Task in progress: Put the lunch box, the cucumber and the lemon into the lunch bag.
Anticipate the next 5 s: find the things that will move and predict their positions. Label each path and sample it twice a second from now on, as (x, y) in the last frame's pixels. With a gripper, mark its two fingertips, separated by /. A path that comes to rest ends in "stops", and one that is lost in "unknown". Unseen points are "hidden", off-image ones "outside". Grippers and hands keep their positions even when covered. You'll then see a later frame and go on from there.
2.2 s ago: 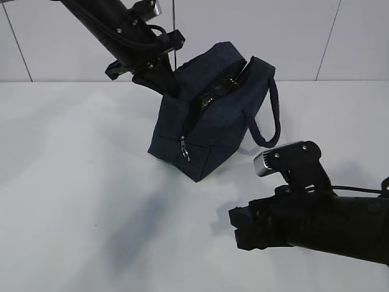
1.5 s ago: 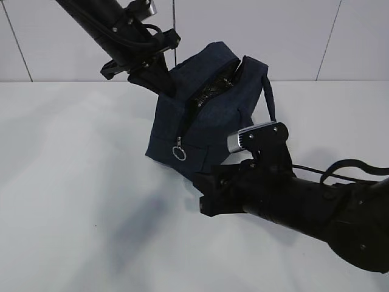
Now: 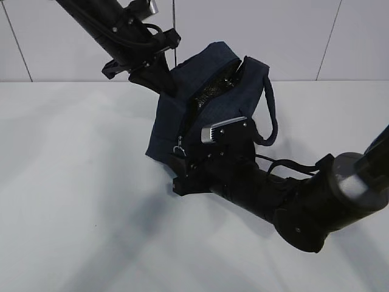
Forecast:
robot's left gripper: (177, 96)/(177, 96) (180, 95)/(180, 95) (180, 95)/(180, 95) (180, 95)/(180, 95) (180, 95)/(180, 95) (180, 95)/(180, 95) (157, 87)/(172, 83) (108, 87)/(124, 91) (103, 124)/(113, 128) (117, 135)/(124, 139) (130, 127)/(137, 131)
robot's right gripper: (174, 157)/(193, 151) (173, 156)/(191, 150) (173, 156)/(189, 150) (174, 156)/(187, 152) (176, 155)/(186, 152) (183, 154)/(184, 153) (178, 153)/(179, 153) (177, 142)/(178, 142) (184, 133)/(185, 132) (193, 120)/(194, 120) (189, 95)/(190, 95)

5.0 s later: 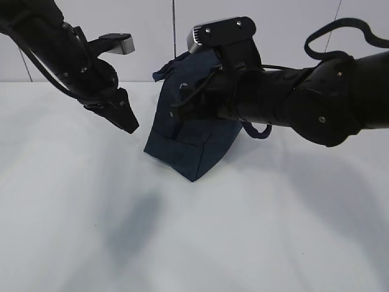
navy lunch bag: (202, 108) (198, 105) (199, 105) (199, 105) (202, 107) (203, 110) (205, 112) (205, 115) stops
robot's left gripper: (131, 126)/(138, 130) (144, 116)/(152, 120) (160, 109)/(169, 114) (171, 109)/(172, 109) (172, 113)/(172, 114) (172, 117)/(172, 117) (172, 122)/(172, 122) (171, 124)/(171, 124) (166, 118)/(172, 119) (158, 69)/(170, 70) (185, 61)/(196, 61)
robot's right gripper: (189, 94)/(190, 94) (191, 66)/(192, 66) (193, 65)/(194, 65) (194, 62)/(195, 62) (220, 52)/(221, 52) (246, 35)/(247, 35) (247, 33)/(248, 33) (252, 47)/(253, 47) stops

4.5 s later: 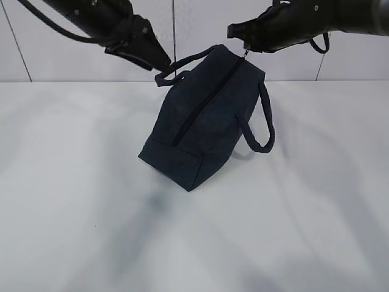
navy lunch bag: (205, 116) (205, 116) (205, 116) (202, 118) (198, 119) (194, 121) (191, 122) (189, 122) (189, 122) (189, 122) (180, 123)
robot's left gripper: (159, 66)/(170, 67) (186, 62)/(197, 63) (205, 80)/(215, 81) (209, 87)/(209, 87) (204, 80)/(205, 80) (201, 82)/(201, 82) (199, 82)/(199, 82) (196, 82)/(196, 82) (196, 82)/(196, 82) (196, 82)/(196, 82) (188, 86)/(188, 86)
robot's right gripper: (255, 45)/(256, 45) (254, 47)/(255, 47) (254, 47)/(254, 47) (253, 47)/(254, 47) (254, 56)/(255, 56) (251, 76)/(252, 77) (247, 89)/(247, 89) (242, 87)/(243, 87) (239, 85)/(239, 85) (238, 89)/(238, 89) (230, 72)/(240, 79)

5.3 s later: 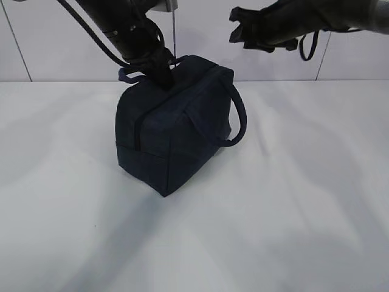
navy lunch bag: (174, 123) (166, 123) (166, 123) stops
robot's left gripper: (171, 88)/(171, 88) (153, 87)/(153, 87) (146, 82)/(156, 83) (136, 59)/(152, 62) outside/(127, 2) outside outside outside stops
robot's right gripper: (241, 37)/(253, 43) (266, 37)/(280, 39) (280, 52)/(295, 53) (299, 37)/(314, 39) (356, 40)/(374, 40) outside outside stops

